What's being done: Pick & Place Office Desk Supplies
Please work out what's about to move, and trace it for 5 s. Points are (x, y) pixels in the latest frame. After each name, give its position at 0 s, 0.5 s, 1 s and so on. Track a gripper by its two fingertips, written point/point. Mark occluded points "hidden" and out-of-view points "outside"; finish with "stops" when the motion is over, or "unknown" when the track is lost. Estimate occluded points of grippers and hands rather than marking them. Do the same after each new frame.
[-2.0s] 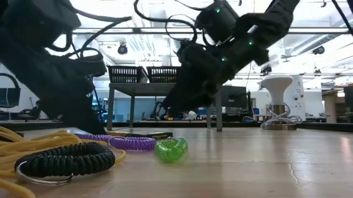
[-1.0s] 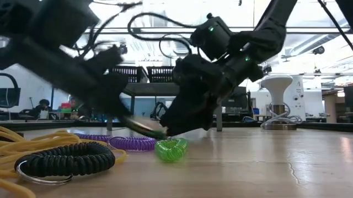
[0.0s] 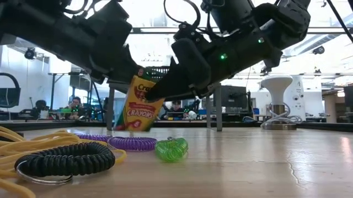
yellow Crayola crayon box: (140, 101) (144, 104) (159, 104) (189, 97) (192, 98) (194, 99) (197, 100) (179, 79) (174, 43) (166, 64) (166, 69)
robot's left gripper: (154, 84)/(154, 84) (153, 89)/(153, 89) (136, 64)/(136, 64) (169, 65)/(171, 64) (182, 88)/(190, 88) (190, 85)/(194, 83) (195, 82)/(196, 81) (173, 46)/(173, 46) (171, 34)/(172, 34) (168, 54)/(169, 54) (165, 58)/(168, 59)
robot's right gripper: (147, 96)/(155, 99) (149, 104)/(155, 104) (159, 95)/(159, 95) (199, 90)/(199, 90) (206, 94)/(206, 94) (202, 88)/(202, 89) (205, 87)/(204, 90) (239, 85)/(239, 87) (238, 98)/(239, 99) stops

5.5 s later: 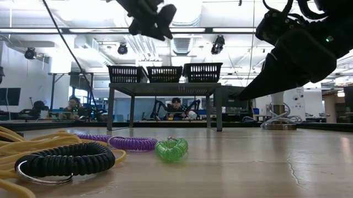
black coil keychain: (65, 161) (65, 161) (65, 161) (65, 161) (63, 162) (63, 161) (63, 158) (63, 158) (65, 158) (73, 158) (75, 158)
purple coil keychain: (92, 138) (92, 138) (92, 138) (92, 138) (92, 138) (93, 138) (94, 139) (94, 139) (94, 139) (97, 137) (103, 137)
yellow rubber band: (41, 143) (41, 143) (41, 143) (41, 143) (41, 143) (41, 143) (41, 143) (41, 143) (44, 143) (55, 113) (111, 122)
yellow rubber band: (44, 147) (44, 147) (44, 147) (44, 147) (44, 147) (44, 147) (44, 147) (44, 147) (46, 147) (58, 124) (115, 129)
yellow rubber band: (33, 139) (33, 139) (33, 139) (33, 139) (33, 139) (33, 139) (34, 140) (34, 140) (37, 139) (50, 118) (109, 124)
yellow rubber band: (74, 152) (74, 152) (74, 152) (74, 152) (74, 152) (74, 152) (73, 152) (73, 152) (74, 153) (80, 124) (128, 130)
robot's left gripper: (165, 40)/(172, 38) (148, 46)/(151, 46) (85, 70)/(85, 62) (86, 83)/(87, 77) (86, 87)/(86, 83) (86, 88)/(86, 84) stops
robot's right gripper: (239, 99)/(239, 99) (241, 102)/(240, 102) (192, 104)/(192, 106) (133, 101)/(141, 104) (74, 122)/(81, 123) (63, 128)/(76, 130) (80, 111)/(80, 111) (69, 115)/(73, 117) (74, 145)/(82, 144) (95, 82)/(95, 82) (199, 43)/(199, 43)

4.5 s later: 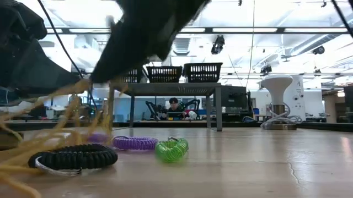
purple coil keychain: (97, 137) (103, 137) (109, 137) (113, 137) stops
yellow rubber band: (55, 113) (111, 122) (168, 131) (201, 136) (200, 137) (199, 137) (199, 137) (199, 137) (199, 137) (205, 107) (215, 55)
yellow rubber band: (58, 124) (115, 129) (172, 135) (207, 139) (207, 139) (207, 140) (207, 140) (207, 140) (207, 140) (206, 127) (205, 105)
yellow rubber band: (50, 118) (109, 124) (168, 129) (202, 133) (201, 134) (200, 135) (200, 135) (200, 135) (200, 135) (198, 136) (196, 136)
yellow rubber band: (80, 124) (128, 130) (176, 136) (205, 140) (205, 140) (205, 140) (205, 140) (205, 140) (205, 140) (204, 128) (203, 108)
robot's right gripper: (95, 82)/(95, 82) (199, 43)/(199, 43) (211, 104)/(213, 102) (219, 123)/(223, 118) (214, 130)/(214, 129) (200, 81)/(200, 81) (194, 135)/(196, 133) (191, 80)/(191, 80) (191, 123)/(193, 123) (186, 124)/(186, 123) (220, 17)/(220, 17)

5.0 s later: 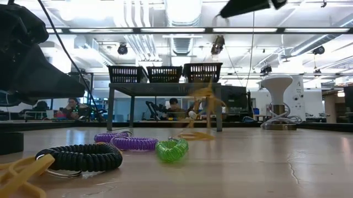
yellow rubber band: (215, 55) (219, 19) (220, 3) (208, 36) (204, 40) (229, 65) (233, 66) (237, 80) (236, 67) (235, 55) (205, 18)
yellow rubber band: (205, 105) (216, 71) (221, 22) (212, 100) (202, 105) (227, 131) (228, 132) (196, 110) (181, 118) (166, 125) (168, 139)
yellow rubber band: (203, 108) (215, 75) (222, 25) (212, 104) (202, 109) (228, 134) (228, 135) (201, 118) (186, 124) (171, 129) (170, 140)
robot's left gripper: (85, 94)/(84, 90) (86, 93)/(87, 89) (88, 91)/(89, 87) (127, 46)/(127, 39) (161, 73)/(160, 69) (216, 119)/(220, 115) (230, 154)/(238, 160) (173, 114)/(173, 114) (144, 113)/(144, 113) (153, 121)/(154, 122) (138, 95)/(145, 94)
robot's right gripper: (220, 17)/(220, 17) outside outside outside (211, 9)/(211, 9) (212, 16)/(212, 16) (215, 15)/(215, 16) (240, 62)/(240, 62) (273, 80)/(273, 80) (245, 48)/(245, 48) (201, 4)/(201, 4)

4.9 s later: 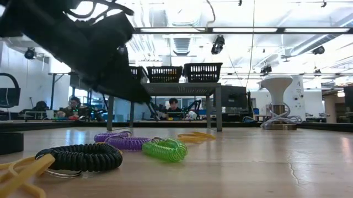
yellow rubber band: (205, 11) (203, 46) hidden hidden hidden hidden hidden hidden hidden hidden hidden
yellow rubber band: (168, 139) (168, 139) (168, 139) (168, 139) (168, 139) (181, 116) (198, 88) (223, 88) (234, 124) (234, 142) (234, 142)
yellow rubber band: (170, 140) (170, 140) (170, 140) (170, 140) (170, 140) (184, 119) (201, 93) (222, 95) (226, 128) (222, 144) (222, 144)
robot's left gripper: (145, 103)/(151, 102) (125, 97)/(131, 97) (127, 95)/(133, 95) (127, 95)/(133, 95) (127, 95)/(134, 94) (125, 98)/(131, 97) stops
robot's right gripper: outside (199, 37)/(199, 37) (198, 46)/(199, 46) (193, 40)/(194, 42) (206, 73)/(202, 79) (180, 149)/(176, 144) (191, 69)/(191, 69) (228, 41)/(228, 41) (224, 73)/(223, 76) (220, 117)/(213, 117) (202, 145)/(203, 143)

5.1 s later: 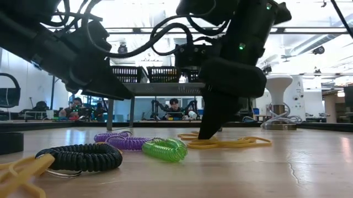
yellow rubber band: (234, 142) (240, 96) (224, 29) (203, 51) hidden hidden hidden hidden hidden hidden hidden
yellow rubber band: (196, 136) (196, 136) (196, 136) (196, 136) (196, 136) (196, 136) (196, 136) (194, 122) (205, 6) (205, 53) hidden
robot's right gripper: (206, 146)/(206, 144) (233, 64)/(233, 64) (221, 6)/(221, 6) (202, 31)/(202, 31) (196, 46)/(200, 45) (206, 46)/(204, 52) (197, 131)/(201, 130) (191, 120)/(191, 120) (196, 3)/(196, 3) (202, 48)/(202, 48) (193, 28)/(196, 33)

